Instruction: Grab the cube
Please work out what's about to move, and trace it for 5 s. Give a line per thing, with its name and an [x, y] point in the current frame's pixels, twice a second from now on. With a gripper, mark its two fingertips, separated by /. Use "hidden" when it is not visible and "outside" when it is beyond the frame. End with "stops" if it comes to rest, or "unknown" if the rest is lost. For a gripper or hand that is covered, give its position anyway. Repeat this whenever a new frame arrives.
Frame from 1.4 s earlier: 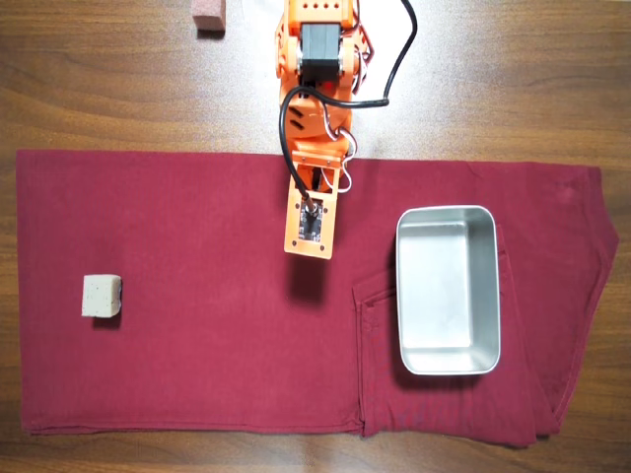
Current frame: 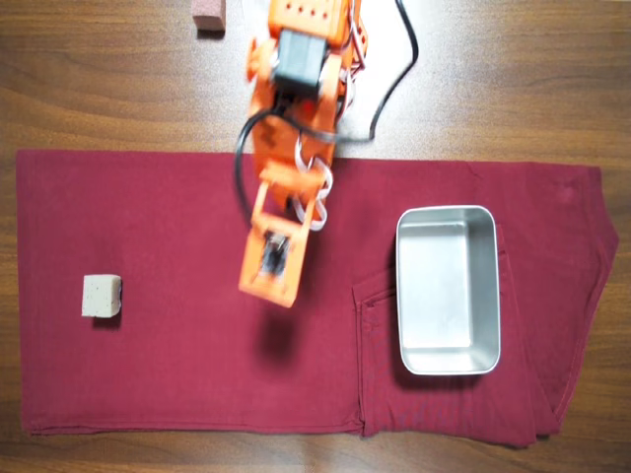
beige cube: [102, 296] [102, 296] [102, 296] hidden hidden hidden [431, 326] stops
orange robot gripper: [277, 246]/[284, 248] [156, 260]/[185, 296] [85, 274]/[123, 329] [97, 276]/[110, 300] [97, 305]/[120, 328] [342, 302]/[372, 301] [432, 305]/[479, 290] [358, 294]/[386, 287] [311, 252]/[318, 252] [307, 225]/[314, 226] [307, 222]/[313, 223]

